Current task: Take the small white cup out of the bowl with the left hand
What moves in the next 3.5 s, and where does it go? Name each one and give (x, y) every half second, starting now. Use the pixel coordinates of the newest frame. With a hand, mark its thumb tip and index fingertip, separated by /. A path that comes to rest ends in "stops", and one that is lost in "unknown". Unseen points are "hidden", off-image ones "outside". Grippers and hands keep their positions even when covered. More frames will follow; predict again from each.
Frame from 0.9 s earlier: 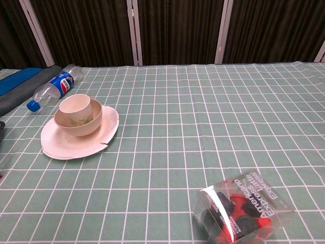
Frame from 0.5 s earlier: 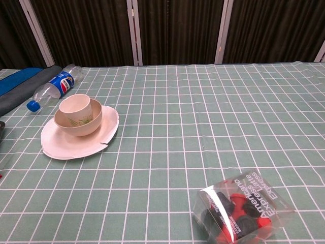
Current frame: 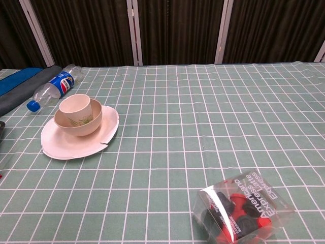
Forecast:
white paper cup with green flower print: (78, 113) (78, 113) (78, 113) (79, 112) (83, 97) (104, 101) (129, 126) (135, 143)
left robot hand: outside outside (56, 116)/(59, 104) (63, 115)/(66, 107) (68, 97)/(72, 90) (89, 99)/(93, 91) (113, 125)/(118, 119) (120, 143)/(125, 138)

